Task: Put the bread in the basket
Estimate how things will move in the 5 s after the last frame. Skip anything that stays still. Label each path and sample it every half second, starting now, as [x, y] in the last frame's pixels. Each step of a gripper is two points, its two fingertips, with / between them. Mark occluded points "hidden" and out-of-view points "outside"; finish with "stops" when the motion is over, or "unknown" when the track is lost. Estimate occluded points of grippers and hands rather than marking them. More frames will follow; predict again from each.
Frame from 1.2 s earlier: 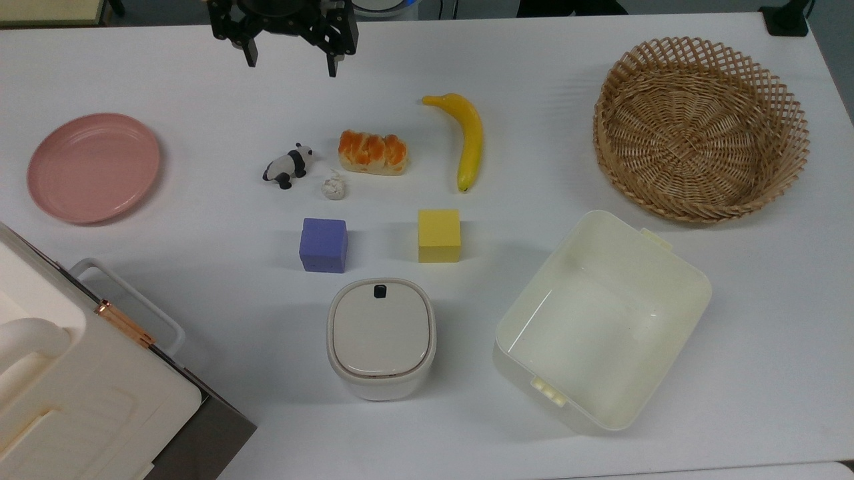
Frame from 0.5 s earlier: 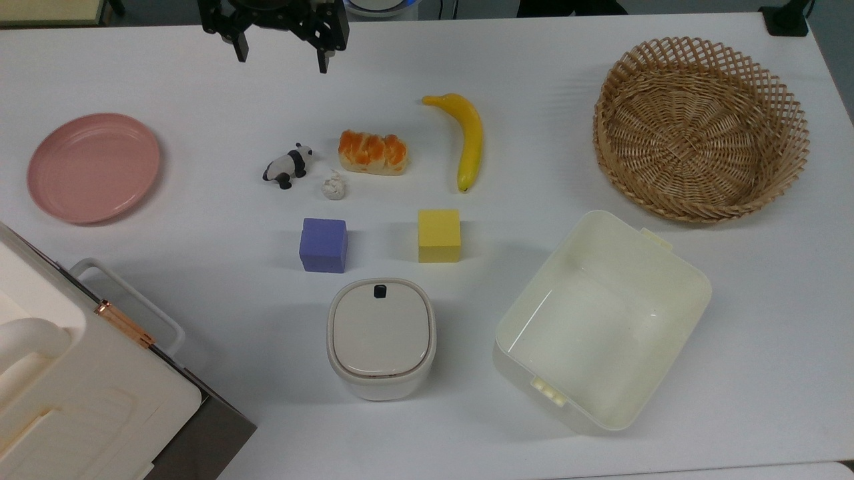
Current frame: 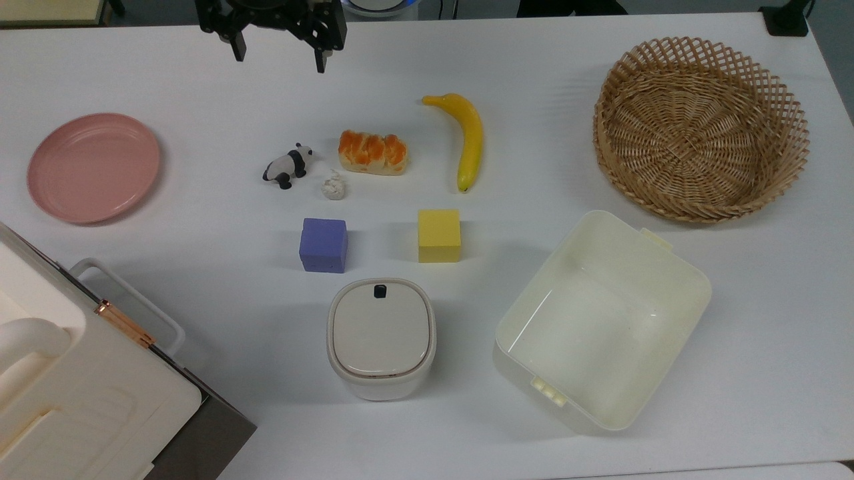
golden bread roll: [374, 153] [374, 153] [374, 153] [374, 153] [374, 153] [374, 153] [374, 153] [374, 153] [371, 155] [389, 140] [461, 119]
gripper: [244, 55]/[317, 66] [244, 55]/[317, 66] [248, 56]/[321, 67] [263, 50]/[334, 59] [304, 52]/[372, 51] [336, 93]/[388, 68] [354, 133]/[388, 98] [347, 169]/[370, 132] [352, 168]/[364, 146] [357, 149]/[375, 128] [407, 123]/[438, 111]

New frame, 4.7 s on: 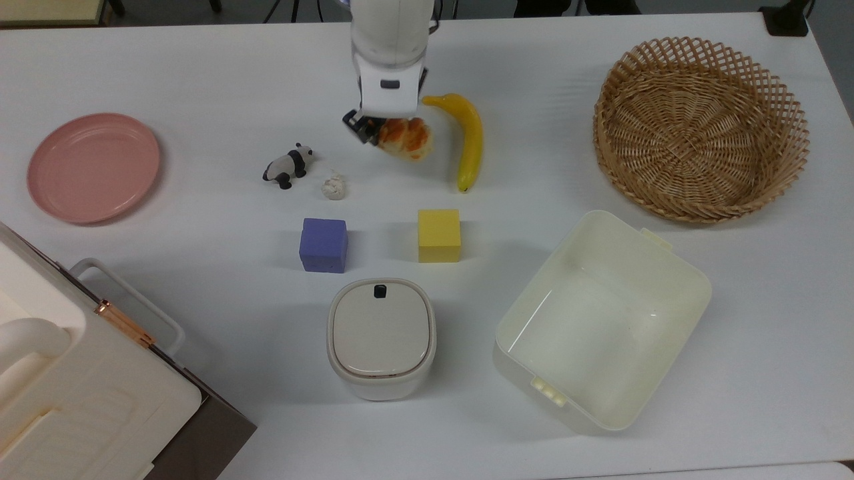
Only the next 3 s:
golden bread roll: [398, 135] [494, 111] [604, 76] [669, 84] [682, 95] stops
gripper: [374, 138]/[397, 119] [447, 114]/[481, 105] [588, 66]/[622, 56] [663, 67]/[694, 52] [659, 75]/[708, 50] [544, 113]/[607, 97] [376, 79]/[446, 73]

